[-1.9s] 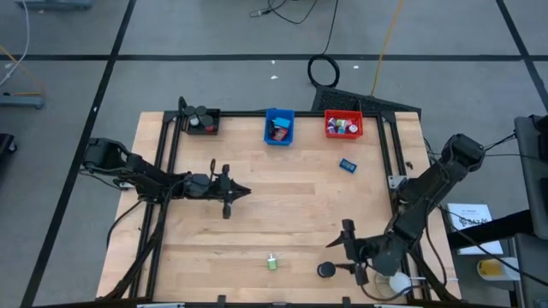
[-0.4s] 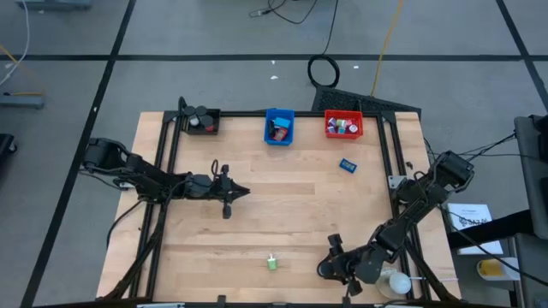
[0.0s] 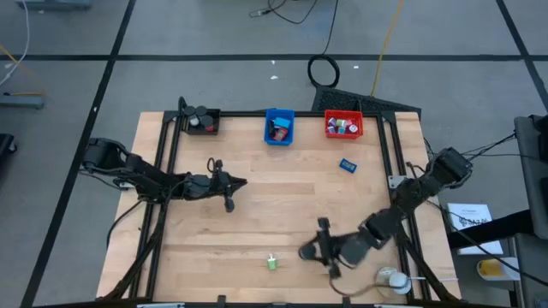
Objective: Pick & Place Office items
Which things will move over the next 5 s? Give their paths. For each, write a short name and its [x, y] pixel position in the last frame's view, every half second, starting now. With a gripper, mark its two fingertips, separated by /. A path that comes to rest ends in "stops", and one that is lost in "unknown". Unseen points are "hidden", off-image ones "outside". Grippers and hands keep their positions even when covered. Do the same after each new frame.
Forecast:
dark round stamp with blue base: [307, 252] [271, 182] [246, 174] [247, 174] [247, 174] [247, 174] [247, 174] hidden hidden hidden hidden
robot's left gripper: [248, 181]/[248, 183] [236, 172]/[236, 174] [221, 159]/[222, 161] [226, 166]/[227, 167] [229, 170]/[230, 172] [229, 170]/[230, 172] [241, 177]/[242, 179] [244, 162]/[253, 175] [246, 162]/[255, 175] [222, 142]/[230, 149] [186, 125]/[197, 128]
robot's right gripper: [306, 259]/[304, 248] [266, 188]/[268, 178] [241, 178]/[242, 169] [243, 177]/[244, 169] [243, 178]/[245, 166] [251, 175]/[253, 158] [288, 178]/[288, 175] [306, 173]/[306, 172] stops

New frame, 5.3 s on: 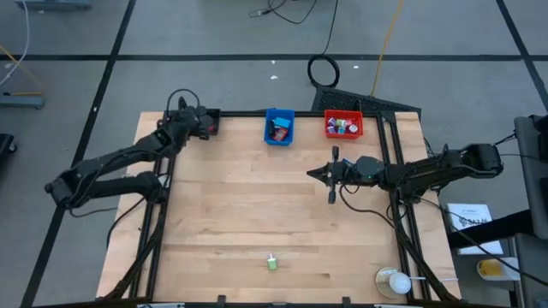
robot's left gripper: [186, 119]/[197, 120] [190, 118]/[200, 120] [188, 119]/[205, 122] [188, 115]/[202, 118] [225, 146]/[227, 147] [229, 153]/[229, 154] [220, 146]/[220, 146] [180, 119]/[180, 119] [181, 119]/[181, 119] [192, 120]/[192, 120] [249, 162]/[249, 162]
robot's right gripper: [307, 173]/[307, 173] [307, 173]/[307, 173] [307, 173]/[307, 173] [307, 173]/[307, 173] [307, 173]/[307, 173] [307, 173]/[307, 173] [308, 164]/[308, 164] [307, 166]/[307, 166] [307, 167]/[307, 167] [322, 167]/[322, 166] [343, 169]/[347, 164]

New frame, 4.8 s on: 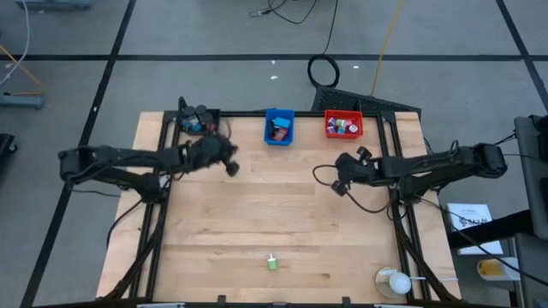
small blue box: hidden hidden [348, 166] [348, 166] [345, 166] [343, 168] [322, 155] [297, 140] [279, 131] stops
robot's left gripper: [237, 145]/[237, 145] [251, 167]/[251, 167] [251, 168]/[251, 168] [251, 168]/[251, 168] [249, 171]/[250, 172] [250, 174]/[250, 175] [248, 168]/[249, 170] stops
robot's right gripper: [336, 168]/[337, 167] [345, 168]/[353, 160] [343, 170]/[350, 163] [345, 169]/[349, 164] [338, 166]/[340, 165] [339, 170]/[346, 164] [330, 166]/[332, 165] [291, 138]/[292, 136] [281, 133]/[283, 132] [279, 132]/[284, 127] [284, 176]/[284, 176]

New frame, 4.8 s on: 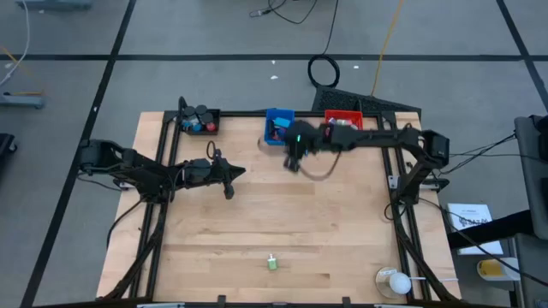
small green glue bottle: [271, 263] [271, 263] [271, 263] [271, 264] [270, 265] [272, 248] [280, 214] [289, 187] stops
robot's left gripper: [246, 169]/[246, 171] [248, 187]/[249, 189] [262, 238]/[261, 242] [274, 248]/[264, 264] [279, 261]/[268, 274] [274, 257]/[269, 263] [284, 199]/[284, 206] [289, 185]/[290, 192] [288, 184]/[288, 195] [264, 188]/[264, 193] [244, 181]/[244, 181]
robot's right gripper: [284, 149]/[286, 146] [290, 200]/[290, 200] [294, 221]/[294, 221] [295, 231]/[295, 231] [295, 232]/[295, 232] [295, 233]/[295, 233] [296, 238]/[296, 237] [295, 238]/[295, 238] [295, 236]/[295, 236] [294, 200]/[295, 197] [292, 189]/[296, 176]

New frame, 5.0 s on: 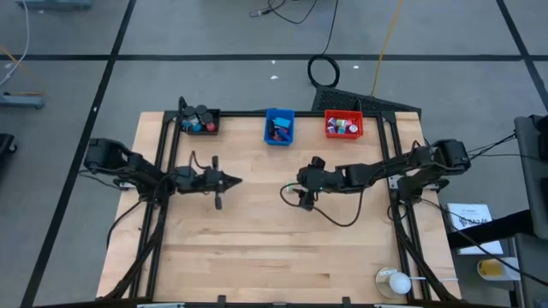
robot's left gripper: [244, 181]/[244, 181] [232, 175]/[232, 175] [220, 168]/[221, 168] [215, 161]/[215, 162] stops
robot's right gripper: [292, 189]/[296, 176] [291, 190]/[294, 176] [288, 191]/[291, 176] [287, 196]/[289, 184] [288, 191]/[289, 184] [323, 126]/[329, 123] [326, 121]/[332, 119] [329, 119]/[338, 118] [333, 124]/[333, 124] [329, 129]/[329, 129] [326, 132]/[326, 132]

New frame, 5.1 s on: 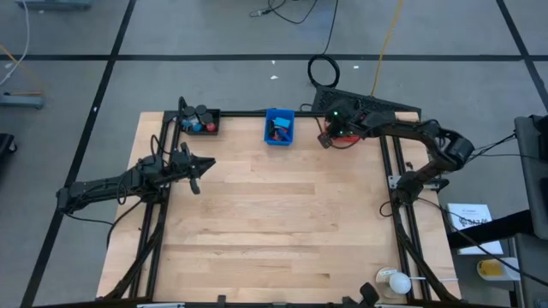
robot's left gripper: [215, 159]/[216, 162] [215, 159]/[216, 162] [215, 159]/[216, 162] [215, 159]/[216, 162] [215, 159]/[216, 162] [212, 151]/[212, 154] [208, 145]/[209, 147] stops
robot's right gripper: [326, 130]/[326, 130] [316, 136]/[317, 136] [339, 151]/[339, 151] [349, 154]/[349, 154] [349, 152]/[349, 152] [348, 154]/[348, 154] [348, 152]/[348, 152] [348, 150]/[348, 150] [346, 155]/[346, 155] stops

